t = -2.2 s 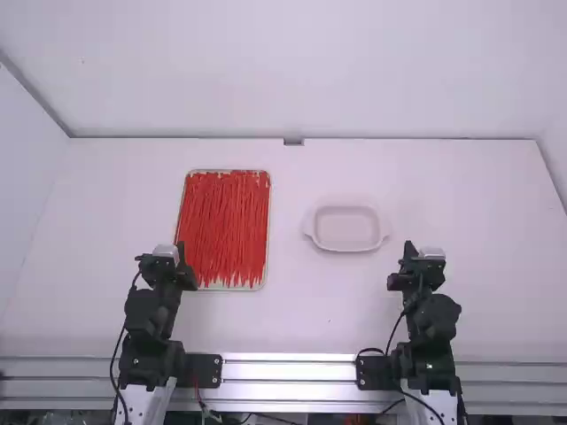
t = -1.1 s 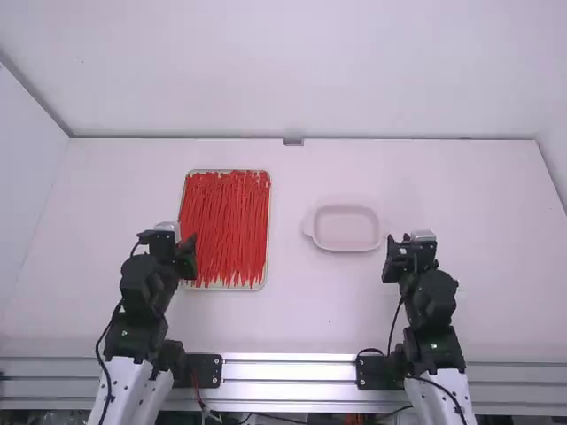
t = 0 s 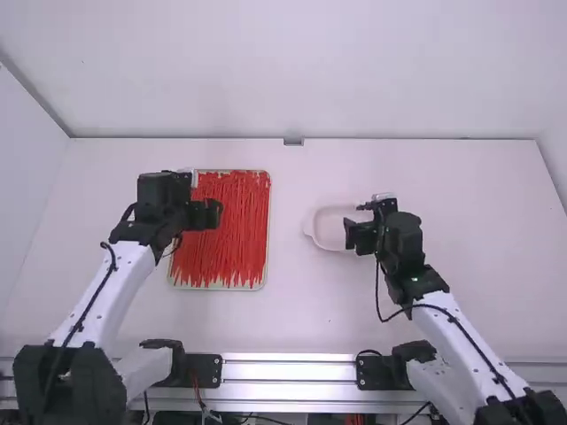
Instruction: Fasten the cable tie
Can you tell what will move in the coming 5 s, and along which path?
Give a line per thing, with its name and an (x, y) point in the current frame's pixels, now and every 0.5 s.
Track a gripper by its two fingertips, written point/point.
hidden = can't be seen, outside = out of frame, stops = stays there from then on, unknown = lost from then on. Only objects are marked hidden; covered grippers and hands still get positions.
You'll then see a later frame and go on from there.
robot's left gripper: (190, 209)/(222, 208) (190, 200)/(224, 198) (191, 182)/(225, 181) (220, 186)/(251, 187) (223, 180)/(253, 181) (228, 183)/(249, 183) (233, 191)/(244, 190) (236, 191)/(245, 190) stops
robot's right gripper: (346, 219)/(379, 214) (339, 214)/(376, 207) (332, 214)/(368, 206) (330, 217)/(366, 208) stops

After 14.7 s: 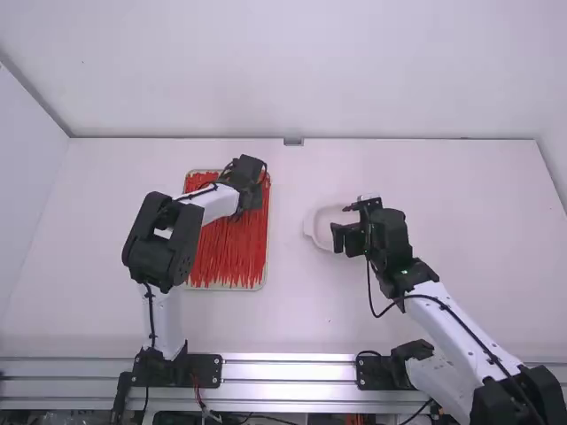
red cable tie: (246, 228) (246, 228) (246, 227) (246, 225) (246, 223) (237, 211) (215, 189) (206, 190) (214, 187) (224, 184) (256, 186)
robot's left gripper: (244, 197)/(248, 197) (245, 197)/(249, 197) (246, 198)/(247, 198) (246, 199)/(246, 199) (244, 192)/(245, 192) (241, 163)/(241, 163) (219, 133)/(220, 133) (211, 157)/(211, 157) (216, 157)/(216, 158) (229, 140)/(230, 140) (261, 141)/(261, 141)
robot's right gripper: (331, 224)/(367, 216) (331, 224)/(366, 216) (331, 224)/(366, 216) (331, 224)/(366, 216) (331, 224)/(366, 216) (331, 224)/(366, 216) (330, 219)/(366, 211) (320, 206)/(355, 196) (316, 207)/(342, 185) (309, 212)/(330, 175) (292, 207)/(318, 167)

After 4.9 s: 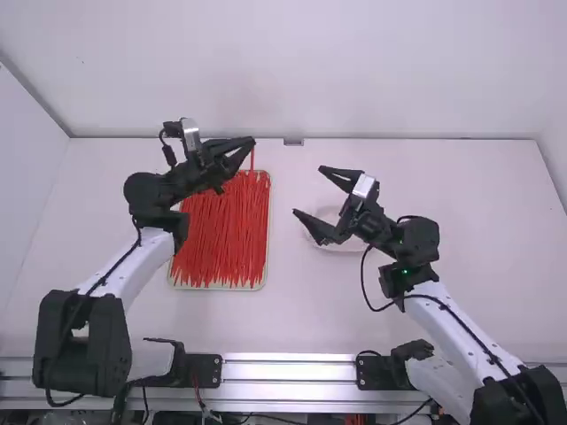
red cable tie: (249, 185) (282, 189) (287, 193) (291, 200) (298, 184) (309, 189) (314, 182) (309, 177) (303, 175) (301, 174) (299, 171)
robot's left gripper: (254, 140)/(254, 140) (288, 146)/(288, 147) (295, 150)/(295, 151) (304, 151)/(304, 151) (306, 152)/(306, 152) (306, 150)/(307, 159) (303, 120)/(309, 149) (302, 120)/(302, 162) (305, 131)/(304, 148) (306, 136)/(306, 143) (307, 138)/(307, 138)
robot's right gripper: (295, 209)/(319, 169) (288, 203)/(314, 166) (288, 198)/(302, 172) (288, 202)/(300, 176) (292, 193)/(292, 193) (305, 188)/(305, 188) (310, 171)/(310, 171) (306, 169)/(306, 169) (296, 171)/(296, 171) stops

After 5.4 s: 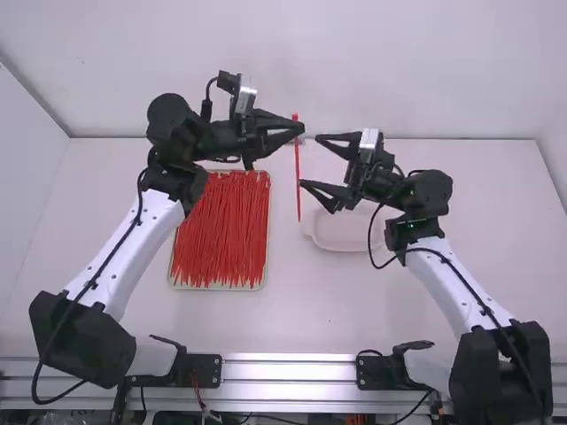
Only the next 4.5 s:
red cable tie: (298, 166) (291, 147) (286, 150) (285, 167) (287, 172) (294, 174) (298, 175) stops
robot's left gripper: (303, 127)/(303, 127) (296, 99)/(296, 99) (291, 97)/(291, 97) (294, 111)/(294, 111) (296, 115)/(296, 115) (303, 119)/(303, 119) stops
robot's right gripper: (302, 180)/(316, 138) (306, 188)/(320, 142) (307, 197)/(319, 150) (309, 199)/(315, 158) (308, 214)/(310, 186) (296, 225)/(296, 208) (294, 219)/(294, 212) (296, 216)/(296, 212) stops

